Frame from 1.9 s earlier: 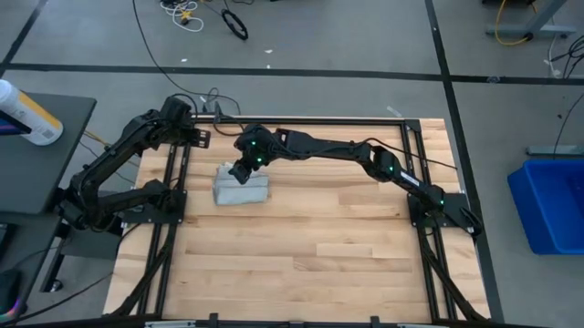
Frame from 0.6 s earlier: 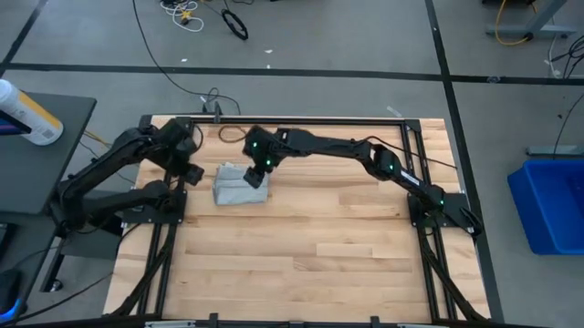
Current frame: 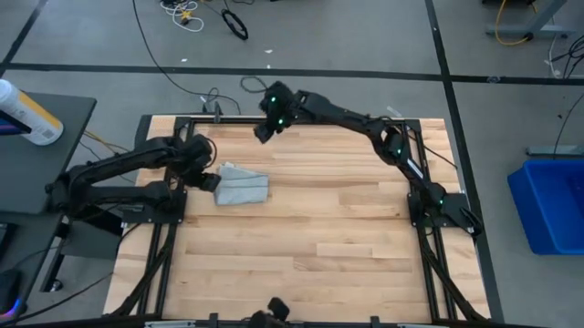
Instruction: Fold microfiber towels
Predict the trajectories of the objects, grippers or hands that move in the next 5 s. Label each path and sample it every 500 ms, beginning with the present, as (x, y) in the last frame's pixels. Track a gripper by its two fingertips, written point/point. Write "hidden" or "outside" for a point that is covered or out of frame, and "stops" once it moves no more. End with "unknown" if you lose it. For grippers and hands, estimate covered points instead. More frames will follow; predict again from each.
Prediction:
robot's left gripper: (207, 187)/(214, 190) (213, 201)/(221, 202) (215, 204)/(223, 203) (220, 202)/(228, 201) (215, 205)/(223, 204) (216, 199)/(224, 198) (218, 196)/(225, 195) (221, 193)/(221, 193) (225, 187)/(225, 187) (219, 188)/(220, 188) (213, 197)/(221, 196)
robot's right gripper: (254, 137)/(259, 132) (256, 126)/(262, 122) (254, 126)/(259, 122) (253, 127)/(258, 123) stops

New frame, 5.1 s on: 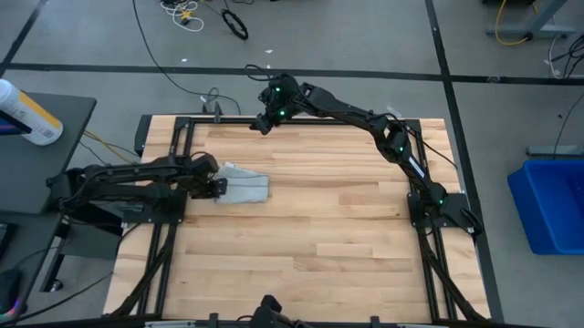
light grey microfiber towel: (241, 184) (241, 184) (243, 183) (245, 182) (247, 179) (245, 176) (243, 174) stops
robot's left gripper: (212, 197)/(220, 196) (216, 194)/(223, 193) (220, 191)/(224, 190) (226, 189)/(227, 189) (227, 176)/(227, 176) (223, 171)/(223, 171) (222, 168)/(222, 168) (218, 162)/(224, 161) (217, 159)/(226, 158) (219, 166)/(227, 165) (219, 169)/(228, 169)

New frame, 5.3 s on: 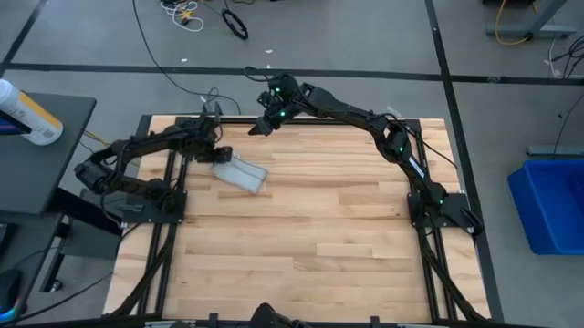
robot's left gripper: (216, 162)/(225, 162) (211, 159)/(220, 160) (216, 167)/(225, 167) (221, 163)/(222, 163) (218, 152)/(219, 152) (220, 153)/(221, 153) (224, 159)/(224, 159) (226, 156)/(227, 156) (230, 159)/(231, 159) (236, 150)/(237, 150) (234, 151)/(235, 151)
robot's right gripper: (248, 134)/(252, 131) (248, 135)/(252, 132) (248, 136)/(252, 132) (248, 135)/(251, 132) (248, 134)/(251, 132) (245, 133)/(248, 130) (239, 123)/(241, 121) (257, 90)/(258, 90) (285, 99)/(285, 99) (326, 142)/(326, 142) (339, 176)/(339, 176)

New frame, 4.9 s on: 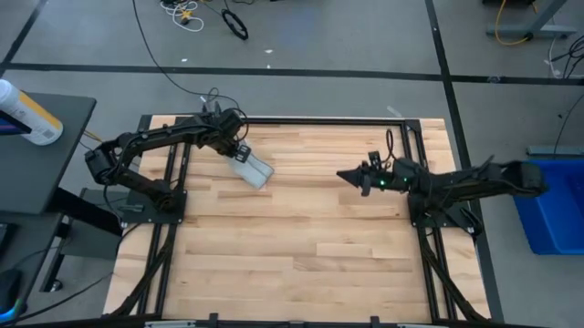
light grey microfiber towel: (248, 166) (248, 166) (248, 166) (248, 166) (249, 167) (251, 169) (261, 172) (275, 176) (284, 182) (291, 191) (302, 201)
robot's left gripper: (235, 150)/(236, 151) (234, 150)/(235, 151) (234, 150)/(235, 150) (234, 150)/(235, 150) (233, 150)/(234, 151) (234, 150)/(235, 151) (253, 159)/(254, 160) (272, 152)/(272, 153) (280, 172)/(280, 173) (288, 176)/(289, 177) (301, 186)/(302, 187)
robot's right gripper: (335, 172)/(335, 172) (348, 172)/(347, 171) (366, 180)/(361, 176) (408, 197)/(407, 197) (397, 208)/(397, 207) (393, 210)/(388, 205) (396, 213)/(386, 203) (398, 215)/(384, 201) (396, 213)/(378, 195) (383, 201)/(368, 186) (370, 196)/(361, 185)

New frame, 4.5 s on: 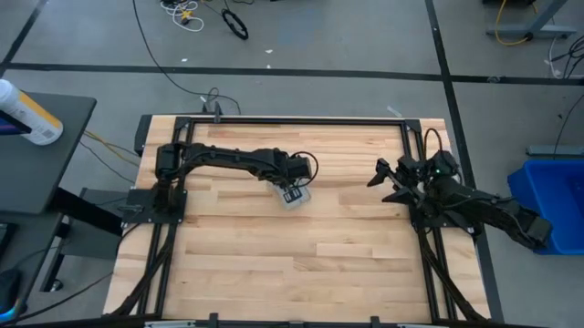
light grey microfiber towel: (291, 191) (302, 201) (306, 207) (308, 214) (308, 220) (305, 224) (302, 231) (303, 240) (303, 243) (305, 254) (308, 265)
robot's left gripper: (288, 176)/(289, 177) (301, 186)/(302, 187) (308, 196)/(308, 197) (312, 202)/(312, 203) (312, 219)/(312, 221) (309, 222)/(309, 224) (303, 218)/(303, 219) (303, 228)/(303, 229) (304, 228)/(304, 229) (309, 246)/(309, 247) (303, 271)/(304, 272)
robot's right gripper: (383, 201)/(368, 186) (370, 196)/(361, 185) (365, 193)/(359, 186) (366, 188)/(364, 184) (369, 185)/(367, 183) (371, 187)/(367, 181) (372, 190)/(365, 179) (374, 192)/(364, 177) stops

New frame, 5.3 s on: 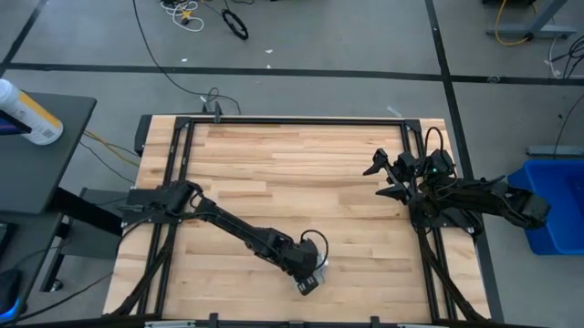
robot's left gripper: (309, 274)/(310, 275) (312, 288)/(315, 294) (312, 288)/(317, 298) (310, 273)/(316, 284) (305, 196)/(312, 207) (268, 123)/(278, 133) (219, 153)/(228, 162) (235, 211)/(236, 216) (243, 171)/(243, 172) (241, 165)/(242, 167) (241, 165)/(242, 167)

